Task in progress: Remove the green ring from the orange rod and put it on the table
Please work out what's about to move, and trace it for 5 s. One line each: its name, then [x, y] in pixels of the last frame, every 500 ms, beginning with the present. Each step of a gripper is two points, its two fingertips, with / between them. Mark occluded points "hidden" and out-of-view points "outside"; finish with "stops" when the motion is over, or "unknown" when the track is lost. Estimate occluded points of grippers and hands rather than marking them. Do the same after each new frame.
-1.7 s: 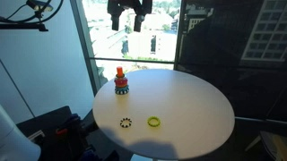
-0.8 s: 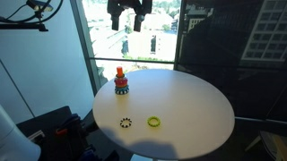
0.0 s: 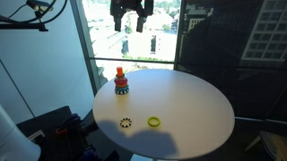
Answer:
gripper: [138, 32]/[118, 32] [139, 33]/[120, 33] [134, 37]/[117, 36] [130, 41]/[115, 41] [131, 44]/[117, 42] [131, 44]/[117, 42] [130, 50]/[117, 47] [126, 54]/[114, 52] [122, 60]/[110, 59] [125, 65]/[114, 63] [126, 67]/[115, 65]

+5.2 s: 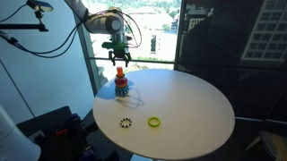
dark green ring: [120, 76] [120, 76] [120, 76] [120, 76] [120, 76] [121, 75] [125, 71] [129, 67] [132, 64] [133, 75] [134, 86]
gripper: [126, 67]/[115, 66] [126, 73]/[115, 71] [126, 74]/[115, 73] [127, 75]/[116, 74] [125, 76]/[117, 75] [125, 75]/[118, 74] [127, 68]/[119, 67] [130, 61]/[122, 61] [138, 64]/[130, 63] [142, 74]/[135, 72] [139, 87]/[132, 83]

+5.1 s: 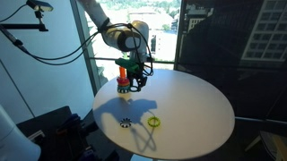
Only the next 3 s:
dark green ring: [135, 89] [137, 96] [137, 99] [136, 104] [136, 107] stops
gripper: [139, 91]/[132, 86] [142, 98]/[135, 94] [143, 102]/[135, 98] [143, 102]/[133, 96] [140, 99]/[129, 93] [133, 90]/[123, 85] [132, 79]/[120, 74]

